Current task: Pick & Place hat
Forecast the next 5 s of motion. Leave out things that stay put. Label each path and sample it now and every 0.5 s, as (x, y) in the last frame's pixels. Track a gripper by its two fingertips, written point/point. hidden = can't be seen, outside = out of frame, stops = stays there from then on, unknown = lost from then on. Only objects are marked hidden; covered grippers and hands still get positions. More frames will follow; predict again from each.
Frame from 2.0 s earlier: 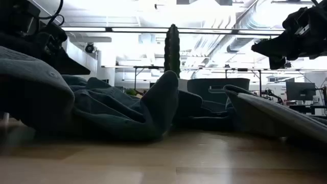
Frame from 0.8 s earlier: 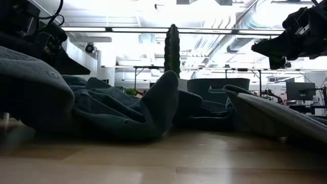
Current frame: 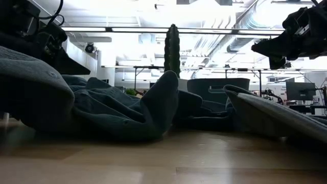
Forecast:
robot's left gripper: (88, 74)/(88, 74) (88, 74)/(88, 74) (88, 74)/(88, 74) (88, 74)/(88, 74) (88, 74)/(88, 74) (88, 74)/(88, 74) (87, 73)/(87, 73) (94, 52)/(94, 51) (92, 35)/(94, 29) (95, 18)/(97, 8) (97, 13)/(100, 1)

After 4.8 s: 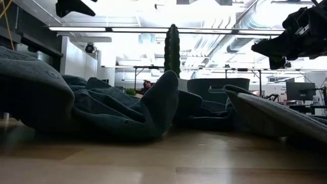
blue denim cap: (74, 98) (74, 98) (74, 98) (74, 98) (74, 98) (74, 98) (74, 99) (74, 99) (73, 97) (72, 88) (71, 71)
robot's left gripper: (96, 14)/(98, 2) (91, 23)/(98, 12) (87, 41)/(98, 35) (86, 61)/(97, 57) (74, 74)/(88, 69) (65, 80)/(75, 78) (67, 87)/(75, 88) (67, 88)/(70, 87) (68, 87)/(68, 87) (68, 77)/(68, 77) (70, 62)/(70, 62)

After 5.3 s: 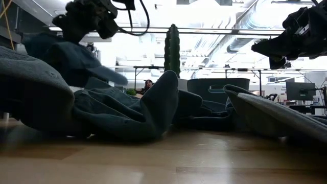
blue denim cap: (71, 60) (90, 59) (110, 68) (118, 83) (118, 95) (117, 101) (117, 103) hidden hidden hidden hidden
robot's left gripper: (68, 49)/(68, 49) (94, 49)/(94, 49) (112, 59)/(112, 59) (119, 75)/(119, 75) (120, 89)/(120, 89) (120, 96)/(120, 96) (116, 96)/(125, 95) (117, 82)/(129, 78) (119, 64)/(132, 56) (112, 70)/(124, 55) (83, 95)/(85, 78)

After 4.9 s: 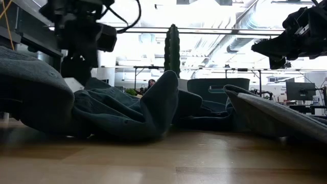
dark blue cap with buckle: (132, 109) (132, 109) (132, 109) (133, 110) (131, 105) (141, 100) (132, 82) (128, 80) (131, 90) (127, 88) (125, 86)
robot's left gripper: (88, 87)/(93, 68) (90, 96)/(90, 78) (96, 101)/(96, 83) (102, 103)/(102, 83) (103, 94)/(103, 91) (120, 81)/(120, 81) (119, 52)/(119, 52) (116, 54)/(116, 54) (120, 63)/(120, 63) (116, 64)/(116, 64) (118, 59)/(118, 59)
robot's right gripper: (253, 48)/(253, 48) (253, 48)/(253, 48) (253, 48)/(253, 48) (253, 48)/(253, 48) (253, 48)/(253, 48) (253, 48)/(253, 48) (251, 45)/(251, 45) (251, 41)/(251, 41) (252, 41)/(252, 41) (249, 30)/(246, 35) (217, 35)/(213, 38)

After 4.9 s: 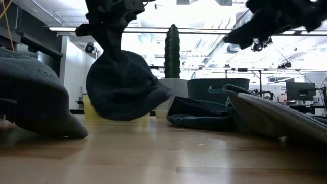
dark blue cap with buckle: (125, 87) (128, 83) (132, 76) (135, 72) (140, 70) (146, 67) (149, 65) (147, 62) (147, 62) (147, 54) (146, 18)
robot's left gripper: (118, 60)/(118, 60) (118, 59)/(118, 59) (123, 50)/(123, 50) (123, 50)/(123, 50) (125, 49)/(125, 49) (132, 46)/(132, 46) (137, 44)/(137, 44) (143, 37)/(143, 37) (143, 35)/(144, 35) (116, 14)/(119, 9) (99, 5)/outside
robot's right gripper: (226, 35)/(221, 39) (188, 31)/(184, 34) (173, 37)/(169, 40) (168, 35)/(165, 37) (164, 47)/(160, 50) (160, 44)/(157, 48) (160, 43)/(156, 49) (158, 48)/(156, 50) (157, 49)/(156, 49) (156, 43)/(155, 43) outside

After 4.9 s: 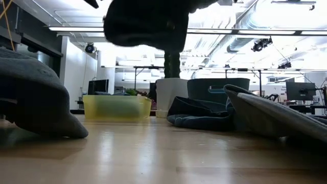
dark blue cap with buckle: (146, 18) hidden hidden hidden hidden hidden hidden hidden hidden hidden (154, 3)
robot's left gripper: (99, 7)/(104, 1) outside outside outside outside outside outside outside outside outside outside
robot's right gripper: (161, 7)/(161, 7) outside outside outside outside outside outside outside outside outside outside

